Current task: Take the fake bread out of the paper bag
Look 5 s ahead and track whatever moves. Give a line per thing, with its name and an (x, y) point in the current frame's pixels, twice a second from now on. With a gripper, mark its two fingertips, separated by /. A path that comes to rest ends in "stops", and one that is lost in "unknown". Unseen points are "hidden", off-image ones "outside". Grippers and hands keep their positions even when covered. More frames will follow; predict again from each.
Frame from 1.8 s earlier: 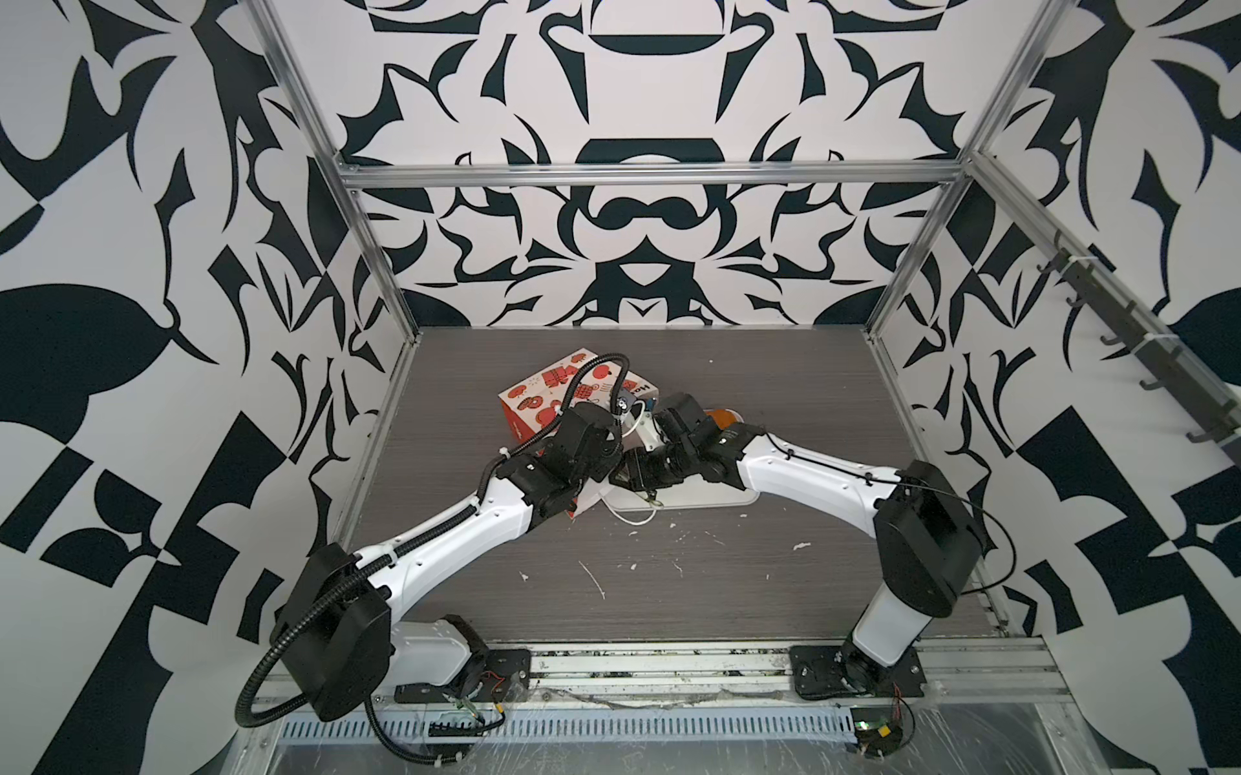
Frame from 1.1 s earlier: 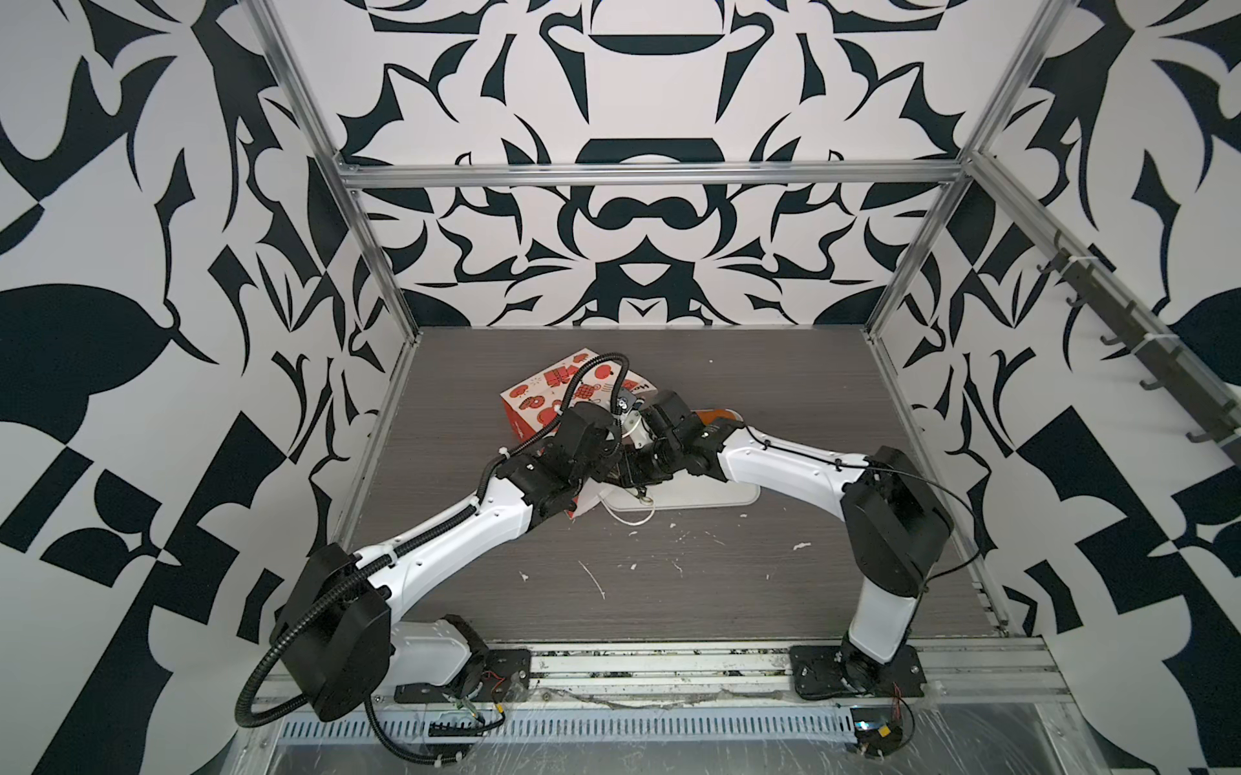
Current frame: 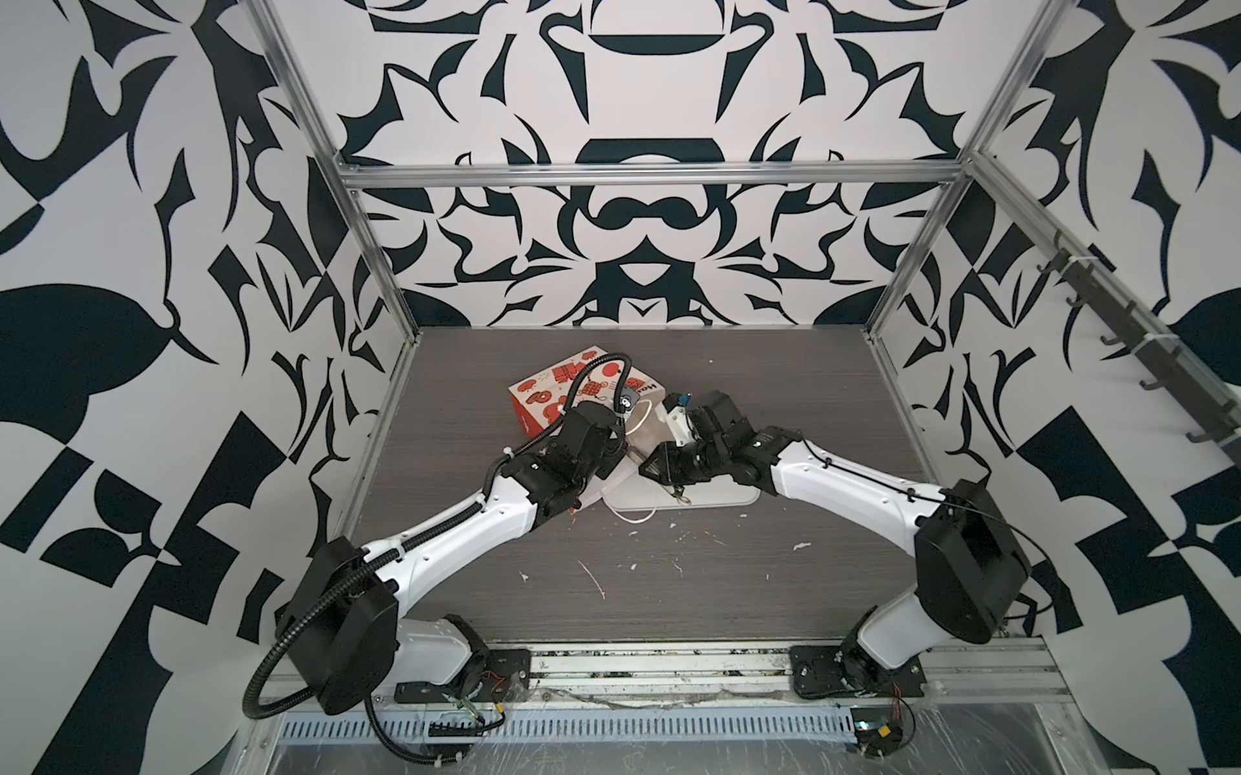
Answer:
white-tipped metal tongs: (646, 459) (669, 473) (712, 484) (727, 490) (742, 495) (733, 480) (710, 463) (745, 476) (768, 494) (755, 505) (723, 497)
round striped yellow bun: hidden hidden (650, 438) (672, 452) (695, 466) (692, 467) (697, 472) (710, 476) (709, 475) (702, 471) (678, 469)
robot's right gripper: (640, 471)/(648, 471) (661, 481)/(669, 482) (710, 494)/(718, 495) (748, 518)/(759, 519) (741, 509)/(757, 509) (726, 491)/(742, 492) (704, 473)/(717, 476) (742, 487)/(754, 489) (766, 522)/(779, 525) (749, 519)/(760, 522) (716, 501)/(727, 503)

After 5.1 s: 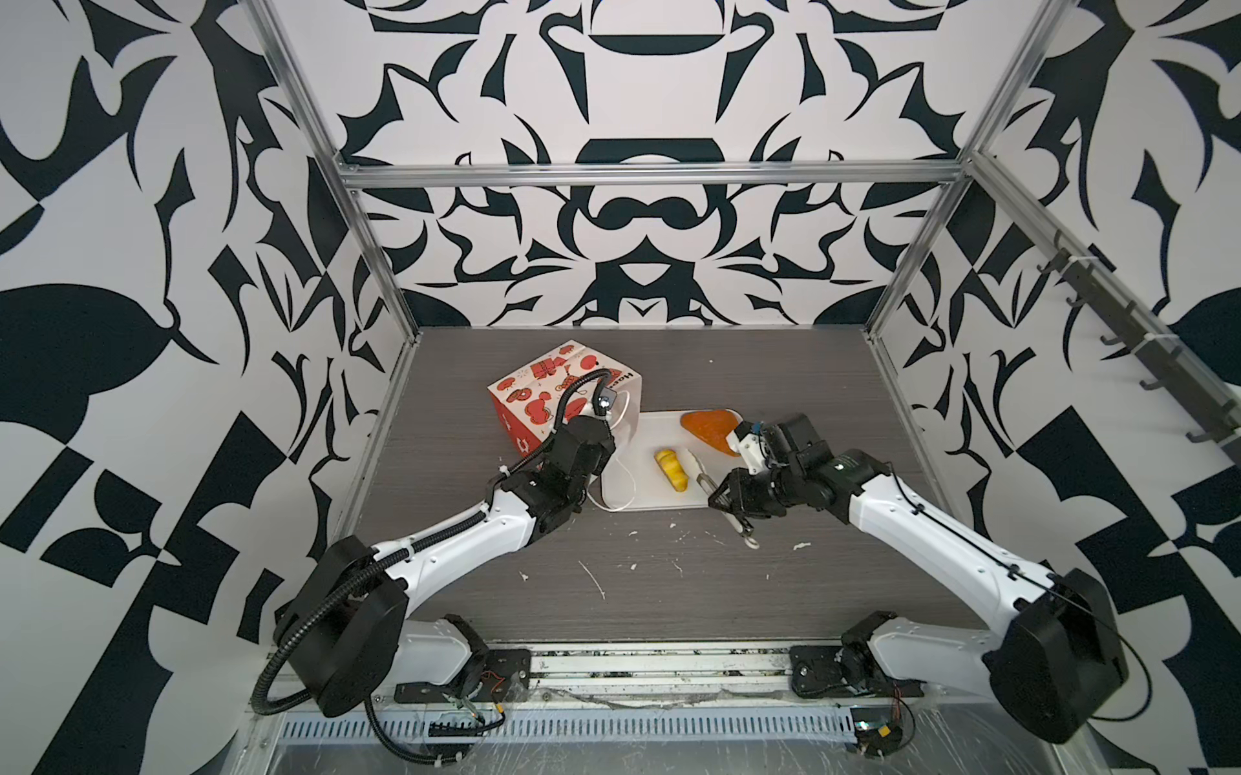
red and white paper bag: (566, 413) (564, 413) (561, 411) (560, 410) (560, 409) (560, 409) (564, 410) (578, 409) (589, 403) stops
white-tipped metal tongs: (716, 494) (690, 506) (690, 512) (691, 509) (692, 504) (698, 471) (700, 457) (695, 460) (665, 473) (650, 459) (632, 441)
round striped yellow bun: (673, 469) (655, 484) (655, 484) (657, 478) (659, 470) (667, 438) (666, 433) (667, 434) (667, 434) (667, 434) hidden
robot's left gripper: (587, 418)/(589, 418) (585, 418)/(587, 418) (580, 416)/(581, 416) (578, 414)/(580, 415) (577, 412)/(579, 413) (575, 412)/(577, 412) (578, 413)/(580, 414) (603, 409)/(605, 410) stops
robot's right gripper: (709, 503)/(720, 505) (689, 516)/(699, 516) (689, 512)/(698, 511) (689, 532)/(697, 532) (692, 514)/(701, 513) (697, 479)/(705, 478) (700, 466)/(708, 466) (704, 481)/(711, 481) (655, 474)/(663, 475) (647, 469)/(654, 470) (632, 444)/(641, 447)

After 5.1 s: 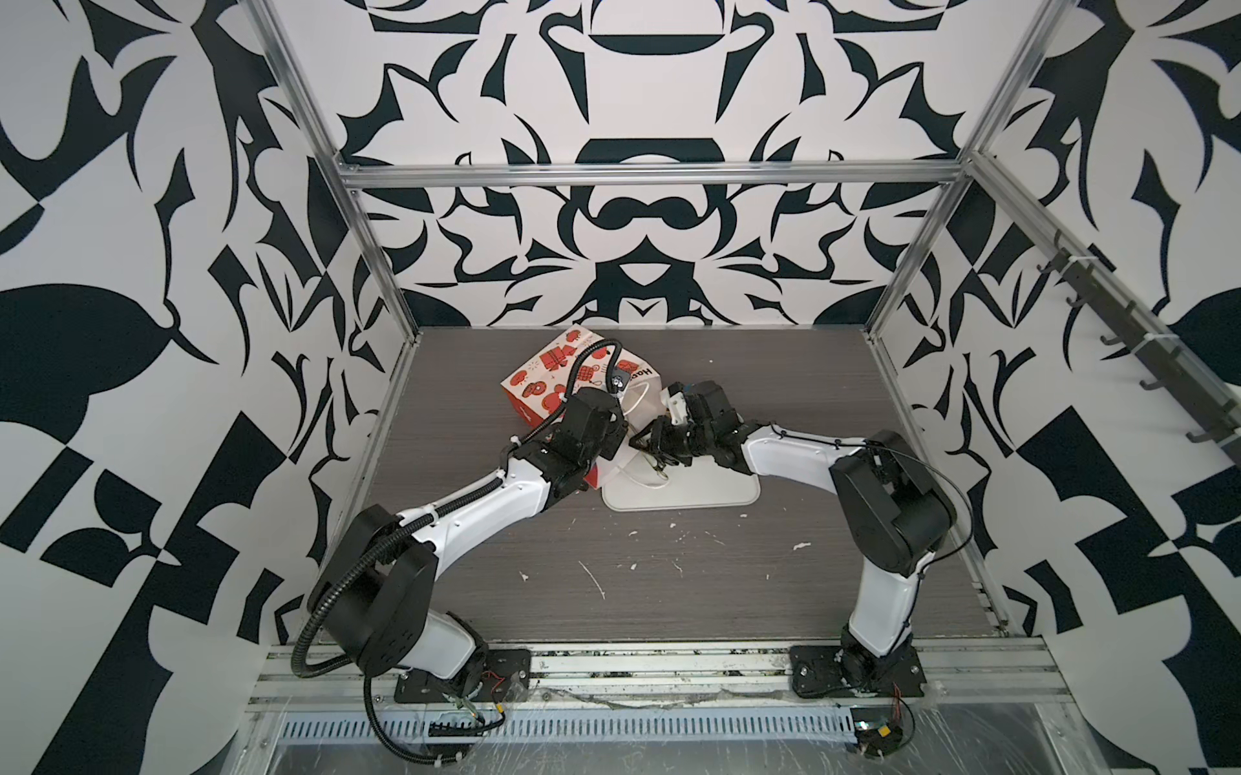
white-tipped metal tongs: (628, 438) (619, 436) (629, 441) (623, 454) (612, 456) (611, 452) (611, 448) (603, 443) stops
robot's right gripper: (630, 443)/(639, 448) (615, 445)/(625, 451) (628, 446)/(637, 450) (619, 459)/(630, 461) (606, 466)/(616, 468) (614, 460)/(625, 464) (610, 453)/(622, 460) (602, 447)/(613, 455) (598, 444)/(608, 453) (596, 440)/(605, 448) (597, 439)/(603, 445)

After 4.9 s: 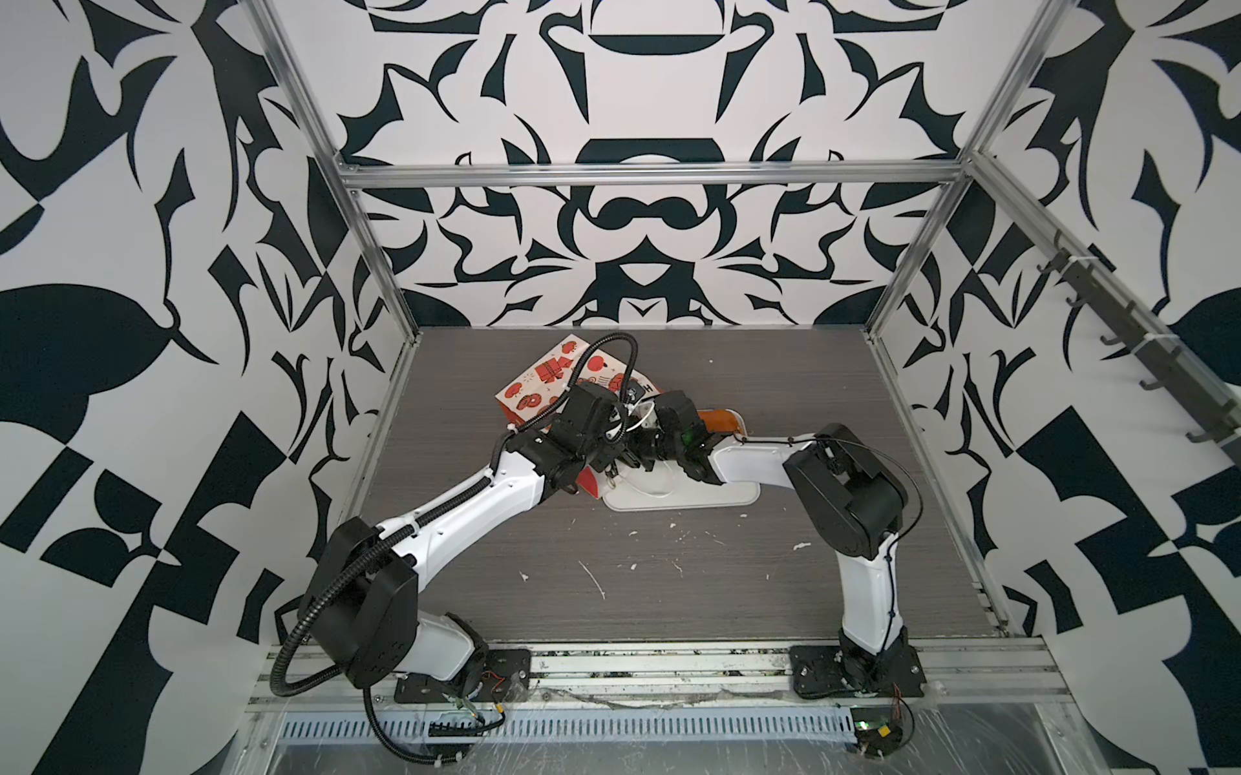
red and white paper bag: (578, 409) (581, 410) (584, 411) (582, 408) (577, 404) (560, 399) (541, 395) stops
white-tipped metal tongs: (595, 436) (610, 444) (625, 456) (641, 472) (659, 490) (683, 505) (707, 521) (728, 542) (735, 549) stops
oblong braided bread roll: hidden hidden hidden hidden (624, 436) (645, 445) (669, 454) (696, 475) (704, 482) stops
robot's left gripper: (608, 424)/(609, 426) (607, 425)/(609, 426) (609, 425)/(610, 426) (605, 417)/(606, 418) (600, 410)/(601, 411) (592, 404)/(594, 405) (564, 398)/(566, 399) stops
robot's right gripper: (597, 440)/(603, 445) (606, 455)/(610, 459) (622, 461)/(626, 465) (640, 486)/(645, 491) (655, 498)/(660, 502) (674, 509)/(679, 512) (701, 525)/(707, 529) (723, 547)/(729, 551) (726, 553)/(737, 560) stops

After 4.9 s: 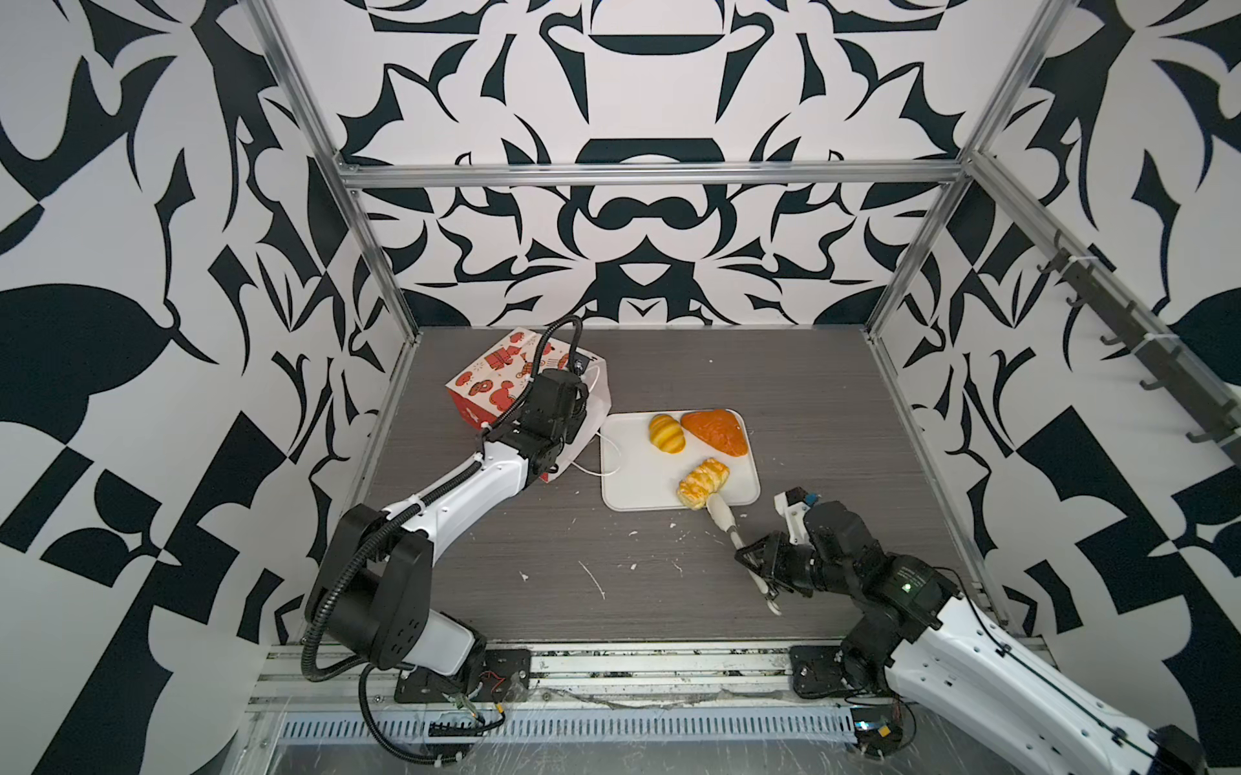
white-tipped metal tongs: (741, 550) (744, 552) (734, 556) (723, 557) (723, 541) (721, 527) (695, 495) (638, 468) (598, 449) (586, 436) (588, 440)
robot's right gripper: (736, 557)/(743, 561) (738, 557)/(745, 560) (734, 573)/(741, 577) (717, 563)/(725, 566) (725, 547)/(732, 550) (716, 535)/(723, 538) (703, 506)/(709, 508) (619, 469)/(624, 471) (590, 458)/(595, 461) (582, 442)/(589, 448) (589, 439)/(599, 445)

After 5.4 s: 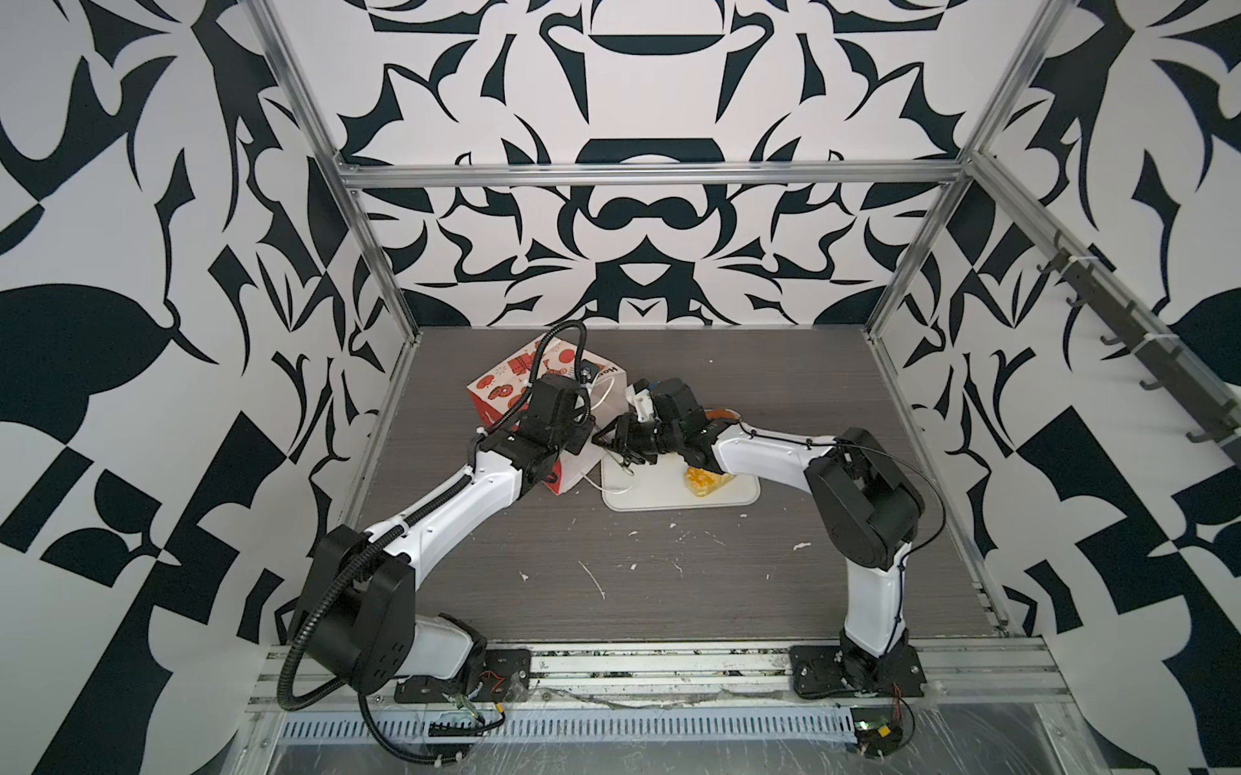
white-tipped metal tongs: (591, 440) (595, 440) (594, 438) (590, 436) (588, 430) (586, 425) (590, 432) (596, 442) (620, 456) (641, 473) (673, 500)
ring-shaped bagel: hidden hidden hidden hidden hidden hidden hidden hidden hidden (593, 434) (609, 455)
robot's right gripper: (592, 441)/(603, 447) (593, 443)/(605, 450) (593, 444)/(605, 451) (592, 443)/(603, 451) (592, 434)/(603, 443) (587, 427)/(598, 436) (589, 427)/(596, 433) (600, 444)/(606, 449) (621, 466)/(628, 471) (638, 480)/(645, 484) (669, 506)/(677, 508)

